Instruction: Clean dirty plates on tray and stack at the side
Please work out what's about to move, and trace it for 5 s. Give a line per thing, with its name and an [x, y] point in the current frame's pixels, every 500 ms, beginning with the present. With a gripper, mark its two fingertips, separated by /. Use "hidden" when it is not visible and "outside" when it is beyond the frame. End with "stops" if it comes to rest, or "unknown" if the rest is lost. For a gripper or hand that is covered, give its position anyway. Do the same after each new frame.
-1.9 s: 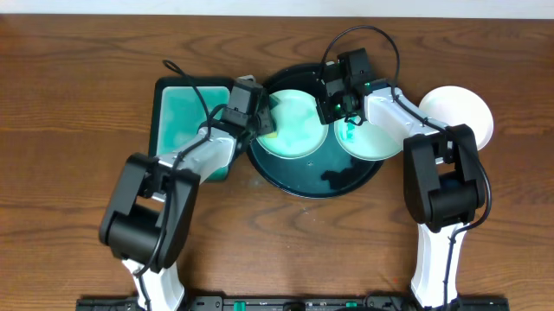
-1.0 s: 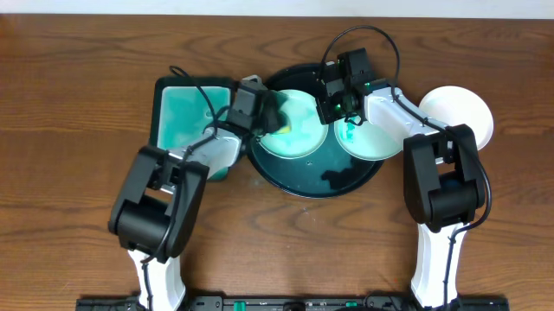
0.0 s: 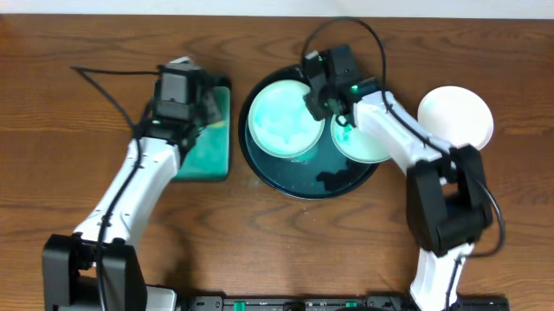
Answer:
green and yellow sponge: [210, 106] [166, 134] stops
pale green plate: [287, 118] [300, 90] [300, 86] [303, 85] [337, 73] [425, 88] [471, 106] [454, 119] stops
left gripper: [203, 105]/[214, 105] [161, 134]/[171, 130] stops
right gripper: [306, 101]/[313, 106] [293, 85]/[300, 81] [293, 74]/[300, 69] [295, 78]/[303, 73] [372, 69]/[375, 74] [457, 99]/[459, 103] [504, 120]/[506, 125] [487, 124]/[491, 129] [407, 108]/[409, 114] [399, 113]/[402, 119] [397, 119]/[400, 124]

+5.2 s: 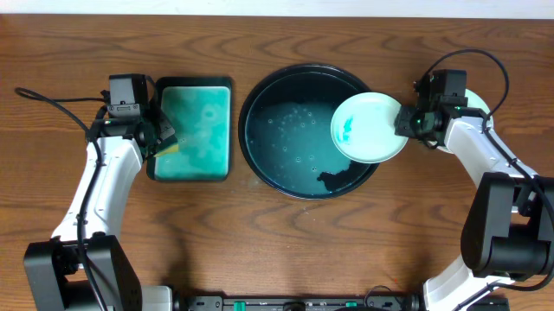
green and yellow sponge: [164, 136] [165, 135] [171, 129] [181, 126] [191, 126] [201, 120] [213, 102] [288, 111] [295, 127] [277, 121] [283, 113]
pale green plate: [370, 128] [367, 127] [344, 121] [321, 117] [316, 123] [311, 126] [306, 127] [302, 130] stops
left gripper: [159, 135]/[169, 131] [160, 134]/[169, 131] [164, 129]/[174, 126] [174, 126]/[184, 122] [184, 127]/[195, 124] [195, 121]/[205, 118] [206, 103]/[216, 101] [282, 110]/[292, 114] [290, 126]/[299, 131] [272, 119]/[282, 124] [277, 111]/[287, 116]
right gripper: [396, 121]/[399, 125] [391, 122]/[395, 125] [375, 116]/[380, 120] [354, 112]/[359, 116] [347, 118]/[352, 122] [341, 122]/[346, 126] [338, 123]/[342, 126] [332, 124]/[337, 128] stops

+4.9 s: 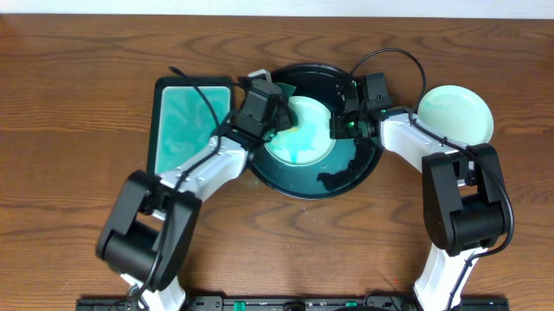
green and yellow sponge: [283, 109] [282, 128] [252, 93] [219, 112] [192, 128] stops
pale green plate: [299, 130] [299, 130] [298, 130] [303, 128] [309, 123] [316, 105] [312, 93] [314, 100] [316, 106] [322, 92] [391, 73]
left gripper: [277, 107]/[287, 112] [277, 125]/[287, 130] [248, 94]/[258, 98] [214, 113]/[225, 112] [188, 128]/[198, 124] [187, 128]/[198, 124] [183, 128]/[200, 124] [176, 127]/[202, 124] [169, 126]/[205, 124] stops
right gripper: [330, 125]/[334, 129] [330, 125]/[334, 129] [330, 124]/[334, 128] [332, 121]/[337, 124] [331, 116]/[337, 119] [319, 102]/[327, 100] [307, 81]/[314, 77] [311, 87]/[319, 83] [316, 92]/[324, 88] [321, 85]/[329, 81] [424, 88]/[428, 93]

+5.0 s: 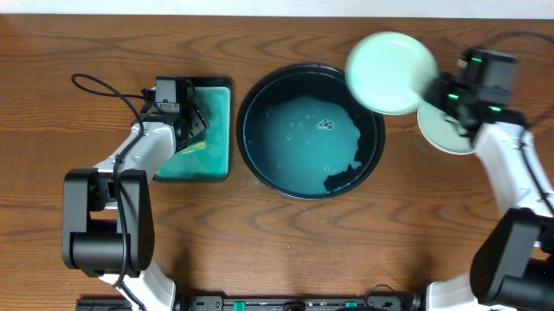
pale green plate: [391, 73] [469, 92] [458, 112] stops
right gripper: [424, 88]/[428, 93] [488, 116]/[493, 120] [477, 125]/[482, 130] [495, 120]/[501, 127] [436, 169]/[442, 155] [406, 198]/[412, 174] [396, 207]/[404, 182] [390, 195]/[417, 178] [383, 182]/[430, 175] [384, 184]/[431, 180] [392, 178]/[440, 176]

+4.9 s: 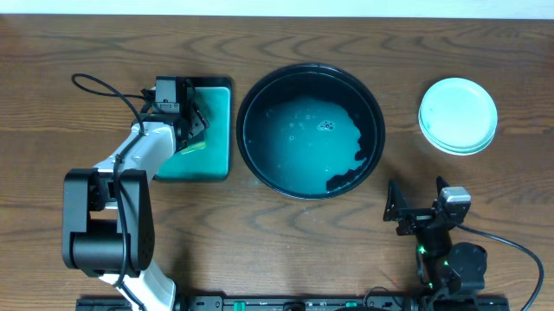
left gripper: [169, 126]/[205, 124] [169, 126]/[205, 124] [169, 126]/[205, 124] [169, 126]/[205, 124] [162, 127]/[201, 126] [152, 129]/[196, 129] [145, 141]/[191, 141] [140, 161]/[186, 159] [138, 174]/[183, 168] [144, 175]/[185, 173] [147, 175]/[189, 174]

